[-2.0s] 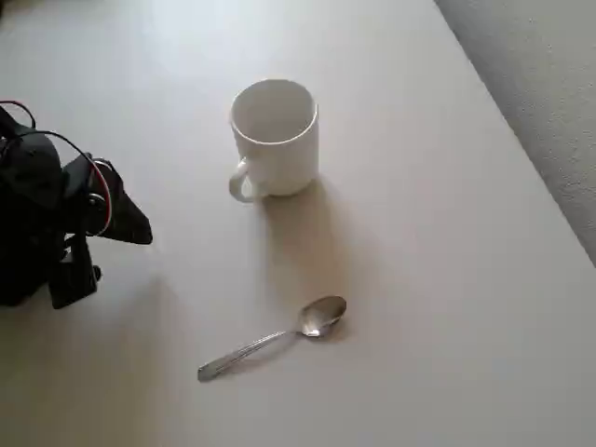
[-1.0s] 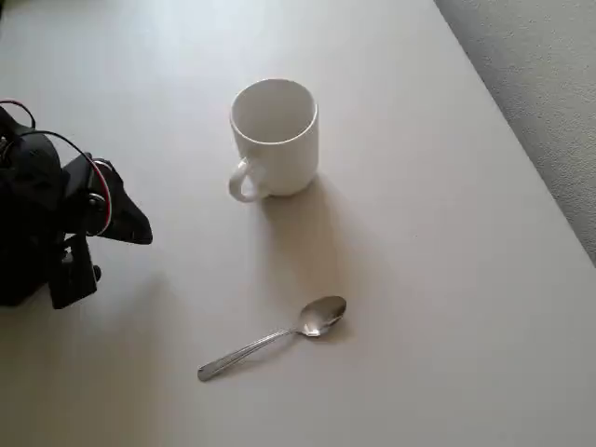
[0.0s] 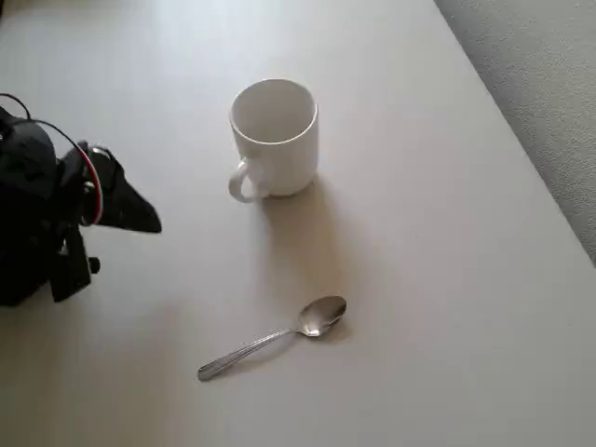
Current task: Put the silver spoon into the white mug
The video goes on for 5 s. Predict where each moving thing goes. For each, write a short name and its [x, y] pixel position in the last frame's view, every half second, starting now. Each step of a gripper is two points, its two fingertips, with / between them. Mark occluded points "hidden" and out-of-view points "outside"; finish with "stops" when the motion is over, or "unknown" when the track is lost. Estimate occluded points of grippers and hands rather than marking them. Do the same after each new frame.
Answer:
silver spoon: [273, 338] [273, 338] [273, 338] [273, 338] [271, 338] [268, 338] [267, 317] [267, 265] [261, 180] [255, 113] [258, 127]
gripper: [159, 235]/[159, 235] [195, 214]/[212, 209] [263, 277]/[300, 311] [276, 322]/[309, 367] [284, 335]/[309, 371] [279, 333]/[282, 336] [284, 329]/[286, 332] [278, 284]/[280, 287] [271, 158]/[274, 159] [261, 98]/[264, 98] [266, 126]/[270, 126]

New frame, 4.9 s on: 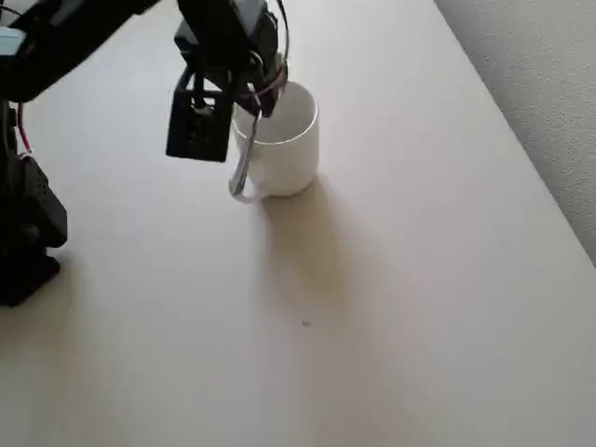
silver spoon: [258, 124] [258, 141] [271, 156] [275, 161] stops
gripper: [264, 114]/[268, 114] [268, 142]/[271, 143] [268, 142]/[292, 146] [238, 67]/[260, 59] [179, 138]/[179, 138] [164, 221]/[164, 221] stops

